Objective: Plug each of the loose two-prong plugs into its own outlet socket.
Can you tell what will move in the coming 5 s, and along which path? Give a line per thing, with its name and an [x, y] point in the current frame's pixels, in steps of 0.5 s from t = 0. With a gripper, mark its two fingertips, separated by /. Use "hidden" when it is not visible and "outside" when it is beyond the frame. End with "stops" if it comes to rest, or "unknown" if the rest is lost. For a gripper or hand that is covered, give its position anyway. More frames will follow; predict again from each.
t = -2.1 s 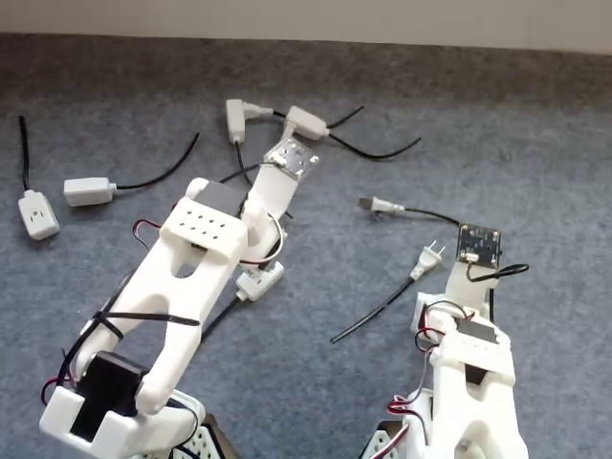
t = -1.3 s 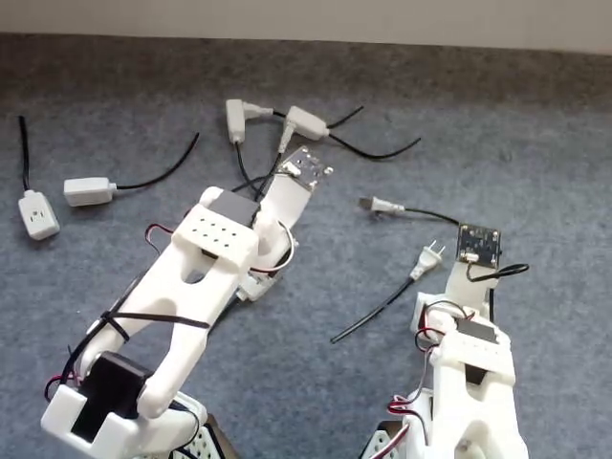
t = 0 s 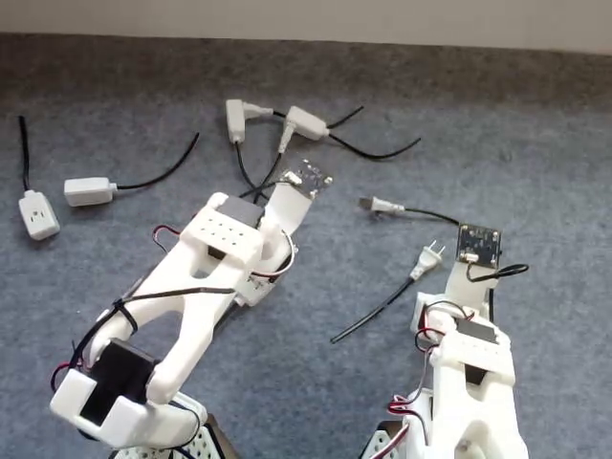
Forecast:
white outlet socket with black cord: [256, 286] [256, 286] [255, 285] [255, 285] [254, 285] [253, 287] [249, 290] [245, 289] [242, 288] [237, 269] [230, 189]
left gripper: [250, 273]/[265, 283] [250, 273]/[265, 283] [249, 273]/[264, 283] [246, 273]/[267, 285] [243, 273]/[270, 287] [240, 275]/[267, 289] [232, 281]/[261, 296] [228, 282]/[259, 298] [228, 284]/[260, 298] [224, 267]/[253, 278] [217, 179]/[245, 183]

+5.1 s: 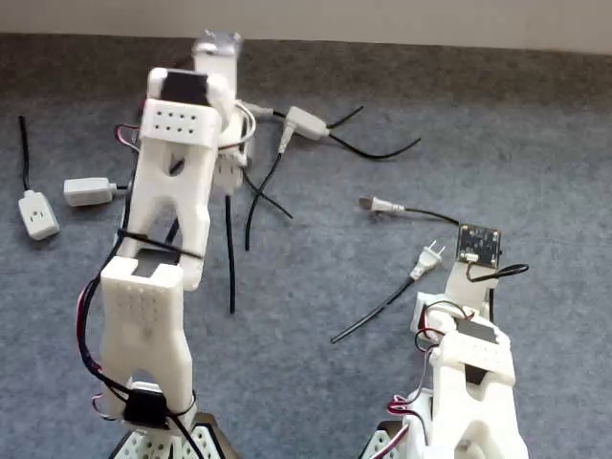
white outlet socket with black cord: [229, 170] [243, 143] [250, 158] [257, 156] stops
white outlet socket with black cord: [37, 212] [37, 212] [37, 212] [37, 212] [37, 212] [37, 212] [36, 212] [32, 211] [24, 211] [76, 190] [184, 217]
left gripper: [215, 158]/[243, 161] [230, 130]/[257, 133] [210, 134]/[243, 137] [101, 96]/[155, 90] [70, 136]/[120, 127] [38, 176]/[85, 164] [14, 210]/[56, 197] [18, 218]/[55, 208] [13, 219]/[43, 209] [64, 192]/[97, 185] [170, 212]/[203, 212]

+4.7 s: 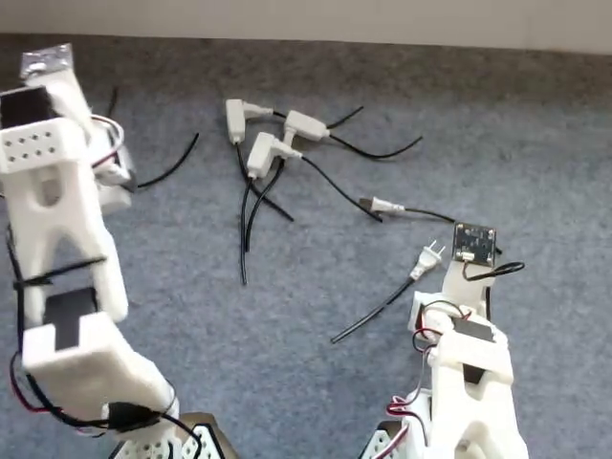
white outlet socket with black cord: [111, 187] [232, 236] [230, 246] [227, 255] [211, 249] [190, 236] [190, 236] [190, 236] [189, 236] [187, 235] [180, 221]
left gripper: [98, 187]/[131, 183] [219, 228]/[251, 232] [216, 237]/[246, 244] [213, 246]/[242, 256] [173, 237]/[203, 243] [131, 220]/[164, 221] [174, 226]/[196, 249] [176, 221]/[192, 242] [160, 201]/[174, 223] [178, 228]/[193, 252] [143, 186]/[157, 204]

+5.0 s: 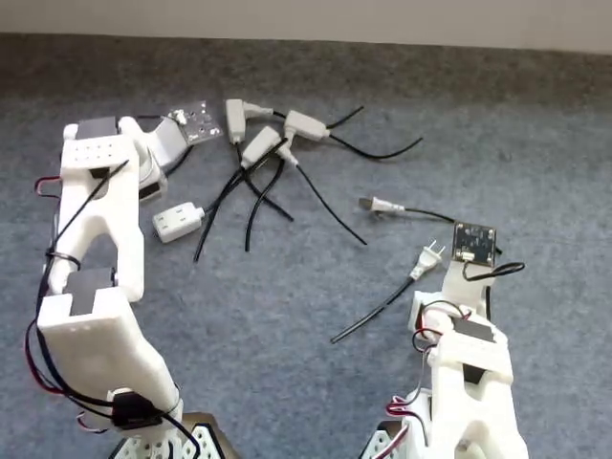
white outlet socket with black cord: [180, 221] [180, 221] [176, 219] [176, 223] [178, 224] [177, 219] [213, 226] [257, 235] [267, 270] [253, 277] [246, 273]
left gripper: [143, 186]/[157, 204] [164, 199]/[180, 232] [168, 203]/[182, 241] [159, 194]/[173, 230] [159, 194]/[172, 229] [165, 205]/[175, 235] [201, 217]/[212, 247] [244, 229]/[256, 260] [254, 265]/[274, 287] [241, 269]/[265, 288] [234, 265]/[261, 278]
right gripper: [447, 307]/[467, 311] [447, 306]/[467, 309] [447, 305]/[467, 309] [447, 305]/[467, 309] [447, 305]/[467, 309] [447, 305]/[467, 309] [447, 305]/[467, 309] [447, 305]/[467, 309] [447, 305]/[467, 309] [449, 301]/[468, 305] [465, 262]/[484, 266]

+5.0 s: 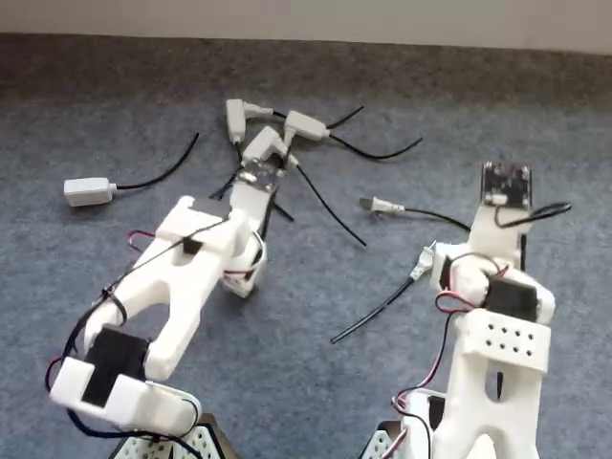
white two-prong plug with black cord: [386, 206] [386, 206] [386, 204] [386, 203] [384, 200] [384, 199] [386, 197] [387, 171] [385, 134] hidden hidden
left gripper: [234, 265]/[261, 278] [240, 268]/[271, 281] [237, 261]/[268, 273] [234, 254]/[265, 264] [227, 247]/[273, 254] [225, 245]/[271, 252] [225, 243]/[270, 249] [225, 242]/[271, 248] [219, 239]/[266, 244] [198, 220]/[248, 220] [193, 201]/[243, 200]
right gripper: [465, 262]/[484, 266] [406, 239]/[426, 222] [400, 227]/[415, 207] [394, 214]/[404, 192] [392, 212]/[401, 190] [386, 207]/[392, 190] [384, 203]/[388, 190] [385, 177]/[390, 164] [357, 157]/[363, 143] [320, 205]/[326, 191] [320, 247]/[326, 233]

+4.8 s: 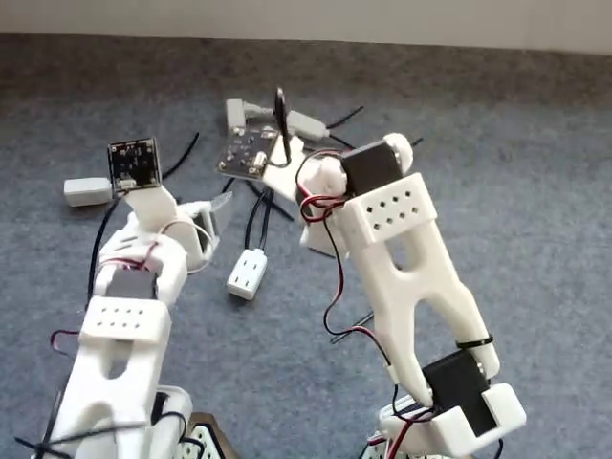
white two-prong plug with black cord: hidden hidden [314, 260] hidden hidden hidden [387, 296] stops
left gripper: [179, 198]/[232, 192] [214, 206]/[260, 212] [240, 211]/[280, 225] [227, 199]/[268, 212] [224, 195]/[266, 207] [236, 203]/[277, 214] [248, 211]/[289, 221] [243, 214]/[285, 222] [239, 220]/[281, 227] [235, 228]/[278, 233] [230, 219]/[273, 224]
right gripper: [324, 241]/[330, 228] [315, 255]/[320, 241] [305, 263]/[311, 250] [295, 251]/[302, 238] [301, 239]/[309, 225] [330, 227]/[340, 212] [360, 215]/[371, 199] [395, 279]/[404, 258] [400, 316]/[405, 290] [395, 315]/[399, 286] [387, 311]/[387, 286]

